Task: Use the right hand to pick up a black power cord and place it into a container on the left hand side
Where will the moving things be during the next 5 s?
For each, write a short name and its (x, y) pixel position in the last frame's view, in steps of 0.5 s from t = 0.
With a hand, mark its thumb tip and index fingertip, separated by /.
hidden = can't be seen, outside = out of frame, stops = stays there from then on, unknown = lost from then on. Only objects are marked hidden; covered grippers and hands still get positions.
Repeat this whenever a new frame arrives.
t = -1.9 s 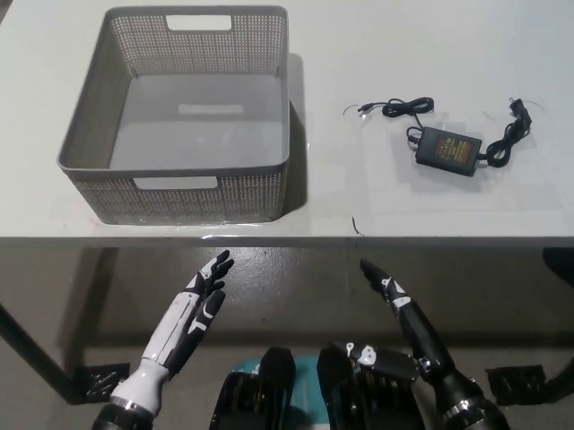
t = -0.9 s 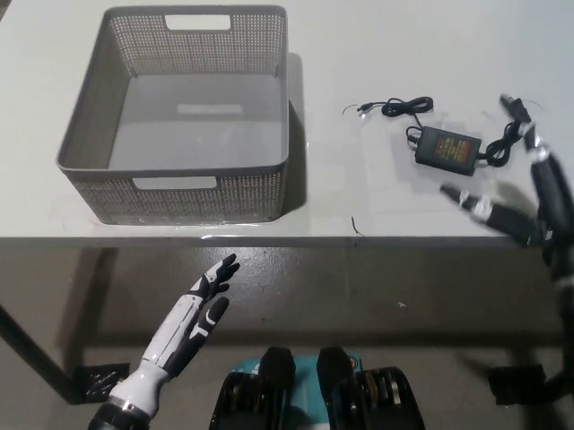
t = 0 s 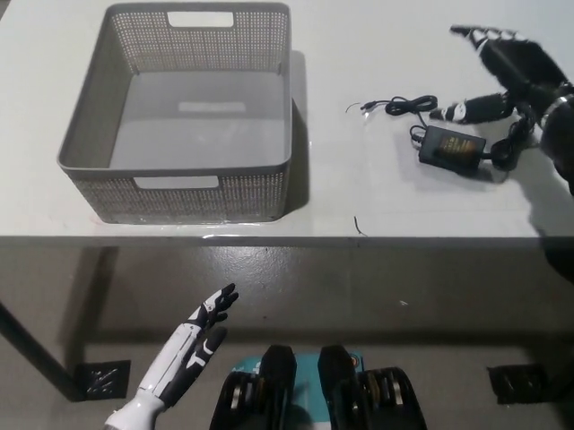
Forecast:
black power adapter with cord: (451, 143) (451, 143) (451, 143) (451, 144) (451, 145) (452, 147) (454, 147) (454, 142) (460, 96) (450, 32) (377, 11)
left robot hand: (223, 329)/(233, 285) (223, 328)/(234, 284) (225, 325)/(235, 279) (226, 318)/(236, 272) (227, 314)/(237, 267) (229, 311)/(238, 263) (231, 309)/(239, 261) (233, 307)/(241, 258) (234, 306)/(241, 256) (233, 305)/(240, 255) (232, 316)/(239, 265)
right robot hand: (430, 115)/(451, 29) (420, 163)/(427, 90) (430, 176)/(438, 112) (425, 184)/(434, 122) (424, 188)/(435, 128) (431, 184)/(442, 132) (443, 172)/(448, 130) (447, 166)/(448, 125) (450, 114)/(457, 71) (432, 46)/(446, 14) (357, 25)/(374, 0)

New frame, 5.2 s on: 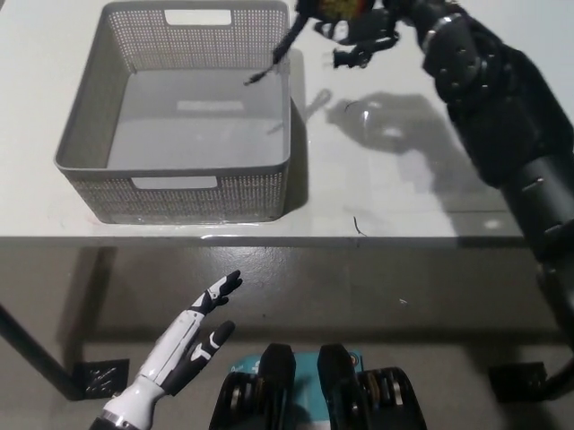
black power adapter with cord: (335, 12) (250, 8) (179, 28) (175, 94) (190, 168) stops
left robot hand: (232, 322)/(239, 271) (239, 327)/(247, 273) (255, 331)/(263, 275) (271, 334)/(276, 277) (281, 341)/(284, 282) (264, 356)/(269, 300) (223, 353)/(232, 308) (191, 345)/(202, 308) (201, 363)/(214, 321) (194, 349)/(212, 309) (190, 334)/(212, 297)
right robot hand: (316, 27)/(334, 0) (230, 18)/(247, 0) (157, 43)/(179, 0) (144, 54)/(171, 1) (151, 52)/(179, 0) outside (333, 206)/(367, 69) (323, 356)/(350, 268) (334, 416)/(356, 336) (333, 408)/(362, 327) (328, 393)/(361, 311)

